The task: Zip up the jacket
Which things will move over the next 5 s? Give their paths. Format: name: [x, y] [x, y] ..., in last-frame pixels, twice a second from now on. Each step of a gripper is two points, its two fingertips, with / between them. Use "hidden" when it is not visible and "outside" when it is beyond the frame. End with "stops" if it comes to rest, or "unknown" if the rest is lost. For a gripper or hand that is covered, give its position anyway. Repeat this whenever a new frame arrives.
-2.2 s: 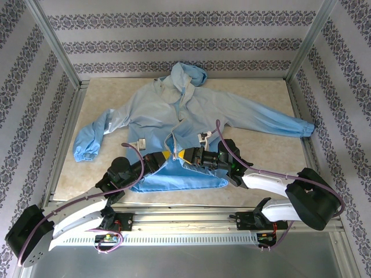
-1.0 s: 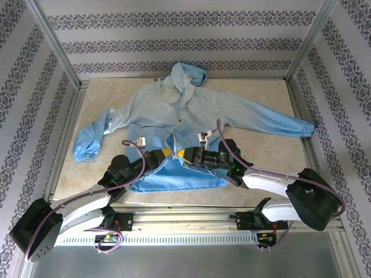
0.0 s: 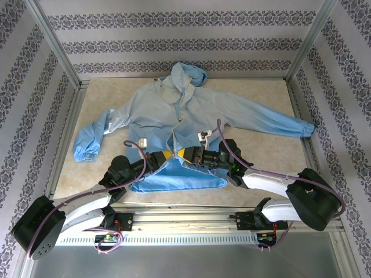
robot's left gripper: [170, 154]/[170, 154] [171, 155]/[171, 155] [171, 159]/[171, 159] [175, 165]/[175, 165] [172, 166]/[172, 166] [170, 167]/[170, 167] [168, 171]/[168, 171] [166, 178]/[166, 178] stops
robot's right gripper: [178, 153]/[179, 154] [178, 152]/[178, 152] [176, 152]/[176, 153] [177, 153]/[178, 155] [184, 151]/[188, 152] [190, 155]/[196, 152] [176, 179]/[181, 169] [177, 190]/[184, 177] [173, 184]/[179, 171] [171, 175]/[172, 174] [170, 180]/[174, 172]

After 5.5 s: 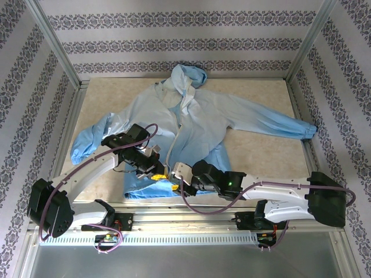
robot's right gripper: [173, 186]/[177, 173] [166, 183]/[170, 171] [169, 178]/[170, 174] [169, 179]/[171, 175] [169, 179]/[171, 174] [169, 180]/[171, 175] [170, 179]/[171, 175] [169, 176]/[170, 176] [169, 174]/[169, 174] [171, 170]/[171, 170] [168, 163]/[168, 163]

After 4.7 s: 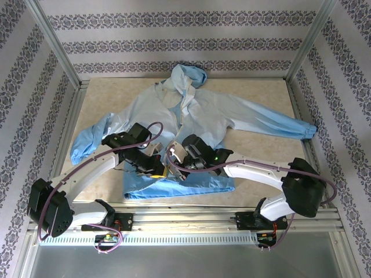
robot's left gripper: [164, 177]/[164, 177] [155, 172]/[164, 172] [154, 173]/[164, 172] [162, 174]/[162, 174] [157, 169]/[158, 169] [158, 164]/[158, 164] [172, 139]/[172, 139] [192, 126]/[192, 126] [159, 172]/[159, 172] [154, 170]/[155, 170] [154, 170]/[155, 170]
robot's right gripper: [170, 167]/[170, 167] [167, 165]/[167, 164] [166, 166]/[166, 166] [166, 166]/[166, 166] [161, 157]/[161, 157] [165, 149]/[165, 149] [180, 125]/[180, 125] [207, 114]/[207, 114] [167, 154]/[167, 154] [166, 148]/[166, 148] [178, 140]/[178, 140]

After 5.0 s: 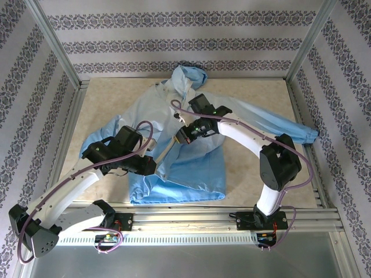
blue and white hooded jacket: [186, 137] [185, 137] [186, 139] [186, 140] [186, 142] [186, 140] [185, 124] [180, 124] [179, 125] [183, 130] [185, 131]
robot's left gripper: [154, 170]/[155, 170] [154, 167]/[155, 168] [146, 147]/[147, 147] [146, 161]/[147, 161] [134, 152]/[135, 152] [126, 136]/[127, 136] [120, 108]/[121, 109] [98, 115]/[99, 115] [98, 115]/[99, 115] [102, 133]/[103, 133] [92, 145]/[104, 141]
robot's right gripper: [178, 140]/[178, 140] [183, 131]/[183, 131] [184, 98]/[184, 98] [190, 111]/[190, 111] [197, 90]/[197, 90] [215, 76]/[215, 76] [232, 65]/[232, 65] [232, 65]/[232, 65] [233, 63]/[233, 63] [230, 75]/[230, 75] [229, 78]/[241, 77]

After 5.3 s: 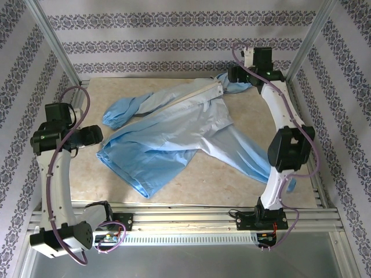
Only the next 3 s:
robot's left gripper: [80, 140]/[97, 136] [88, 121]/[110, 118] [91, 139]/[112, 136] [102, 141]/[122, 140] [106, 129]/[125, 128] [110, 128]/[129, 127] [110, 128]/[129, 128]
robot's right gripper: [232, 73]/[249, 72] [237, 103]/[258, 103] [245, 127]/[266, 128] [242, 129]/[262, 130] [243, 124]/[263, 125] stops

